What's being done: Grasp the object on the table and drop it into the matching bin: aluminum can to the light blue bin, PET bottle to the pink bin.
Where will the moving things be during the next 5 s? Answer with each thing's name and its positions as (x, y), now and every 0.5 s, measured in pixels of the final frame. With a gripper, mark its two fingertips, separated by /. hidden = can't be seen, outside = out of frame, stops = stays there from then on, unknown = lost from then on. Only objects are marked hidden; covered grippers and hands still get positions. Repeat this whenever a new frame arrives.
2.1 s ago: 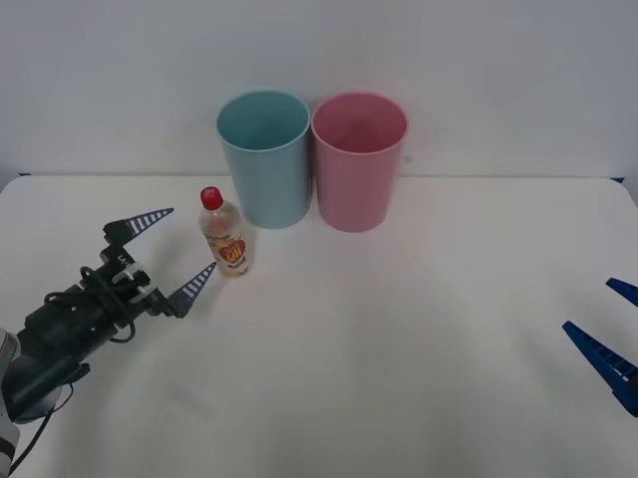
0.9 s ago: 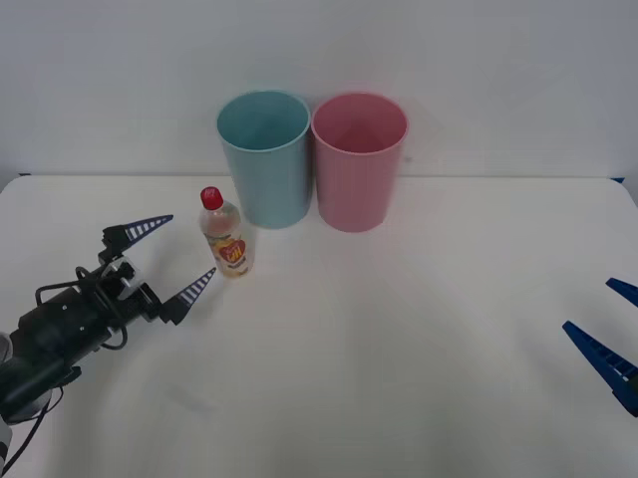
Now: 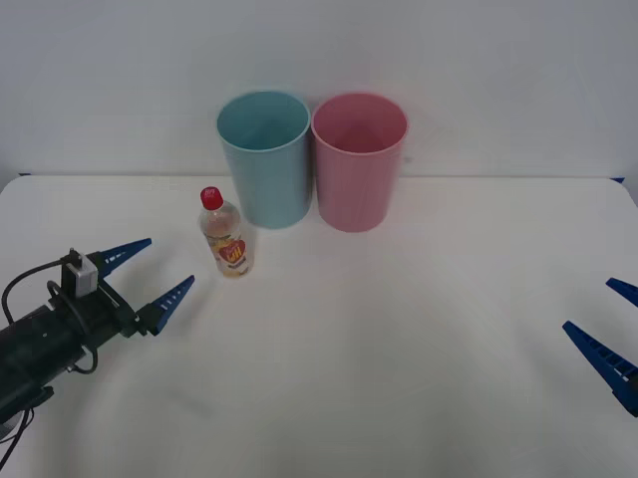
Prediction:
PET bottle with red cap: (224, 235) (224, 235) (224, 235) (224, 235) (225, 235) (227, 232) (227, 228) (213, 219) (177, 209) (132, 200) (91, 187)
robot's left gripper: (192, 278)/(152, 243) (191, 276)/(148, 249) (230, 278)/(189, 252) (247, 261)/(204, 238) (262, 246)/(219, 226) (263, 237)/(223, 218) (247, 230)/(236, 225) (235, 226)/(225, 221) (198, 213)/(188, 209) (158, 207)/(147, 203) (125, 191)/(112, 187)

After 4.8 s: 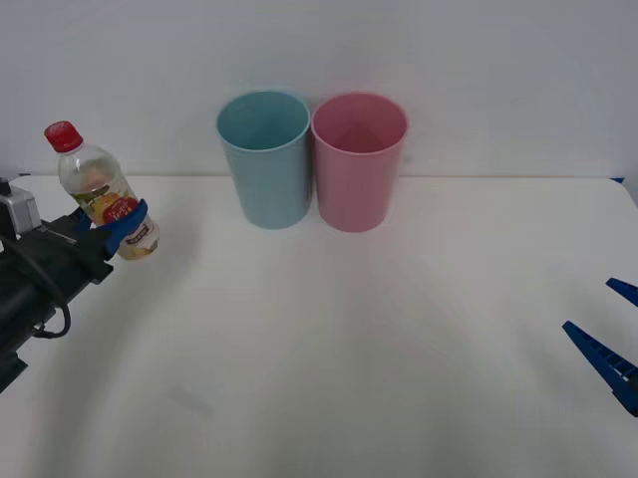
PET bottle with red cap: (106, 195) (107, 164) (181, 110) (252, 66) (314, 41) (365, 28) (377, 34) (370, 128) (365, 172) stops
robot's left gripper: (137, 200)/(124, 196) (115, 171)/(102, 167) (194, 98)/(181, 96) (289, 55)/(275, 52) (349, 35)/(335, 31) (383, 33)/(370, 29) (393, 38)/(379, 34) (416, 46)/(362, 25) (406, 36)/(349, 20) (353, 59)/(302, 43) (266, 110)/(221, 86)

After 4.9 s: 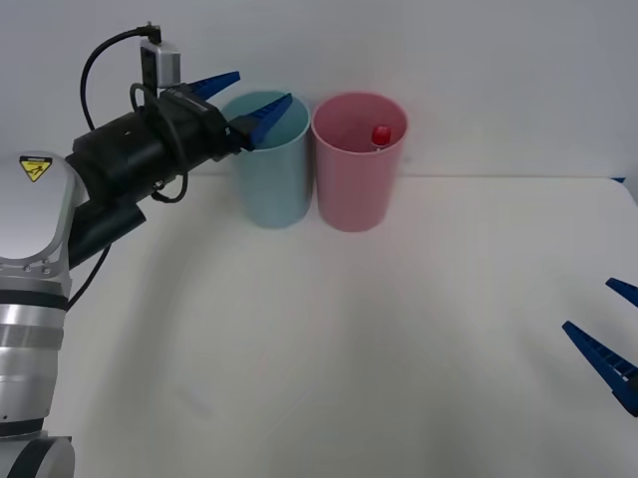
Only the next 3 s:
robot's left gripper: (281, 101)/(235, 80) (187, 175)/(144, 141) (112, 218)/(67, 177) (39, 273)/outside outside outside outside

